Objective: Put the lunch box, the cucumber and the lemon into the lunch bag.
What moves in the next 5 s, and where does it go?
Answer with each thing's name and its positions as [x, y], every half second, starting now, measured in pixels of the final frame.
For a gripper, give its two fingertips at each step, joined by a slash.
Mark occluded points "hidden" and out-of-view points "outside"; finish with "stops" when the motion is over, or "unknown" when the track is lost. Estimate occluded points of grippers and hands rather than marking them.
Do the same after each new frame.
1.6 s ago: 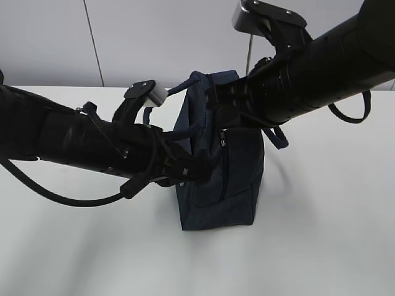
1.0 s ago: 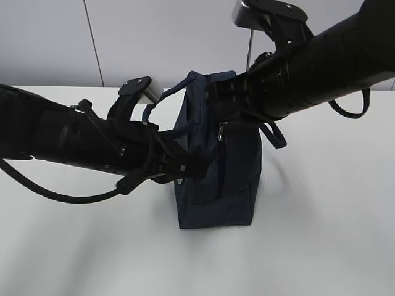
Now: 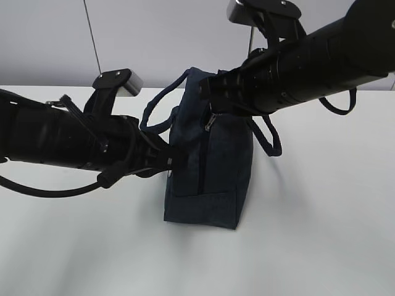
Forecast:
dark blue lunch bag: [209, 150] [207, 150] [205, 152] [203, 157] [202, 161] [201, 162] [200, 161] [199, 161] stops
robot's left gripper: [186, 166]/[186, 166] [183, 160]/[183, 160] [179, 171]/[179, 171] [182, 182]/[182, 182] [183, 188]/[183, 188] [181, 190]/[181, 190] [173, 187]/[174, 187] [171, 190]/[171, 190] [170, 196]/[171, 196] stops
robot's right gripper: [219, 105]/[219, 105] [217, 96]/[217, 96] [216, 87]/[216, 87] [215, 73]/[215, 73] [205, 67]/[205, 67] [194, 65]/[194, 65] [203, 61]/[203, 61] [211, 64]/[211, 64] [200, 60]/[200, 60] [204, 67]/[204, 67] [204, 67]/[204, 67]

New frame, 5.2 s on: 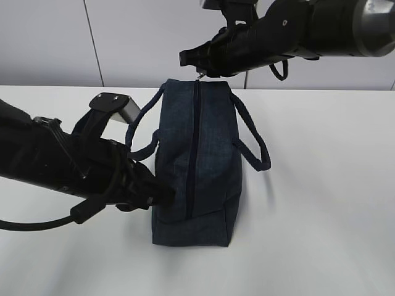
dark blue lunch bag: [198, 163] [199, 162] [199, 162] [199, 162] [199, 162] [199, 162] [196, 162] [192, 162] [187, 163] [184, 162] [181, 160]
robot's left gripper: [169, 198]/[172, 200] [165, 197]/[177, 205] [145, 155]/[158, 158] [140, 79]/[155, 74] [150, 104]/[164, 99] [161, 110]/[176, 106] [170, 119]/[183, 114] [176, 122]/[176, 122] [175, 125]/[175, 125] [170, 129]/[170, 129] [165, 126]/[165, 126]
robot's right gripper: [204, 67]/[204, 67] [205, 67]/[205, 67] [205, 68]/[205, 68] [205, 69]/[205, 69] [205, 69]/[205, 69] [205, 69]/[205, 69] [205, 69]/[205, 69] [205, 69]/[205, 69] [203, 67]/[203, 67] [200, 57]/[200, 57] [199, 55]/[199, 55]

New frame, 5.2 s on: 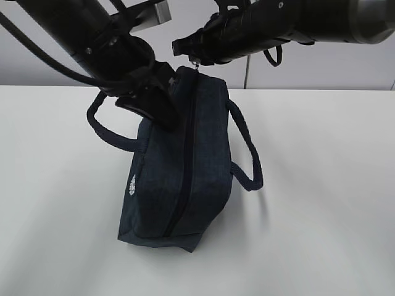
dark blue lunch bag: [180, 160] [171, 151] [173, 146] [175, 141] [173, 137] [172, 136] [174, 137] [180, 138] [181, 144] [176, 150] [195, 138]
robot's left gripper: [174, 130]/[174, 130] [170, 119]/[170, 119] [172, 110]/[172, 110] [179, 97]/[179, 97] [175, 84]/[175, 84] [175, 83]/[175, 83] [176, 90]/[176, 90] [182, 96]/[182, 96] [181, 102]/[181, 102] [179, 100]/[179, 100] [200, 85]/[200, 85]
robot's right gripper: [199, 54]/[199, 54] [199, 51]/[199, 51] [199, 48]/[199, 48] [206, 46]/[206, 46] [205, 46]/[205, 46] [205, 46]/[205, 46] [206, 46]/[206, 46] [211, 45]/[211, 45] [212, 42]/[215, 42] [206, 36]/[223, 36] outside

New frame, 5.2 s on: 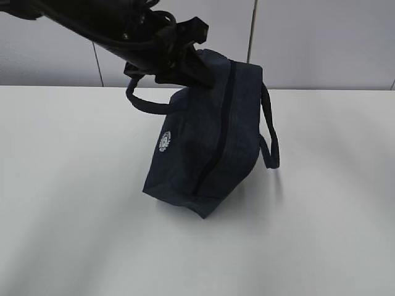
dark blue lunch bag: [209, 133] [201, 139] [189, 140] [181, 141] stops
robot's left gripper: [214, 81]/[214, 81] [202, 84]/[202, 84] [172, 93]/[172, 93] [146, 103]/[164, 94] [101, 54]/[122, 52] outside outside outside stops

